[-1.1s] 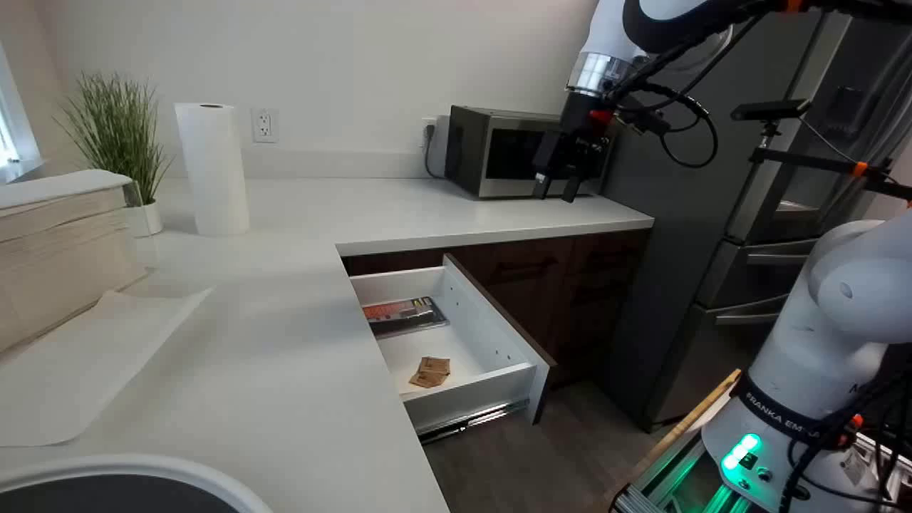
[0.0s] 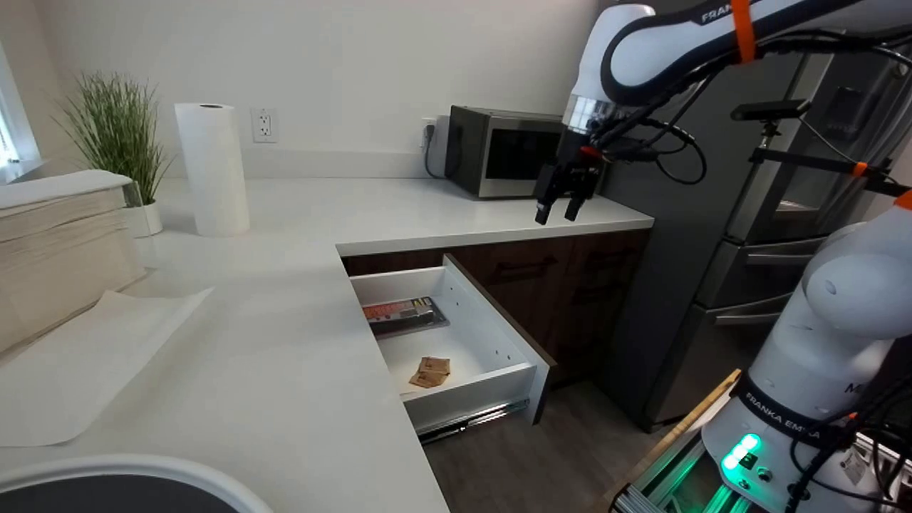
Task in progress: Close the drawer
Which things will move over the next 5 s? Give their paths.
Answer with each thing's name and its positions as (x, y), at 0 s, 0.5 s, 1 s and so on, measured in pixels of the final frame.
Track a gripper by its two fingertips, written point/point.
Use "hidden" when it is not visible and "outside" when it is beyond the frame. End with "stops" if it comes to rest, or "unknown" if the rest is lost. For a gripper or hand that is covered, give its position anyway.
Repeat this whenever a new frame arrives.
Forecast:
white drawer with dark wood front: (445, 342) (445, 342) (445, 342) (445, 342) (445, 342) (445, 342) (442, 343) (428, 346) (408, 350) (394, 353) (384, 356)
long printed box: (390, 315) (390, 315) (390, 315) (390, 315) (390, 315) (390, 315) (388, 316) (371, 319) (347, 323) (331, 325) hidden
brown paper packets: (430, 372) (430, 372) (430, 372) (430, 372) (430, 372) (430, 372) (427, 373) (407, 377) hidden hidden hidden
gripper: (569, 218)/(542, 222) (544, 269)/(532, 272) (536, 283)/(531, 284) (516, 289)/(516, 289) (498, 300)/(498, 300) (500, 299)/(500, 299) (493, 301)/(492, 301) (475, 301)/(475, 301) (444, 305)/(444, 305) (427, 310)/(427, 310) (422, 313)/(422, 313)

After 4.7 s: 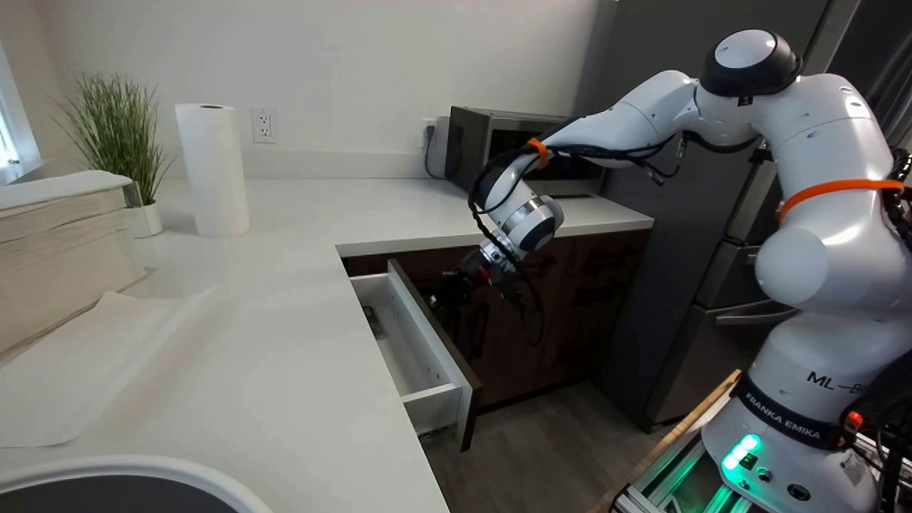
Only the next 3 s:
gripper: (428, 312)/(427, 312) (412, 315)/(412, 315) (385, 321)/(384, 320) (357, 326)/(356, 326) (363, 317)/(363, 317) (395, 292)/(390, 286) (440, 245)/(421, 219)

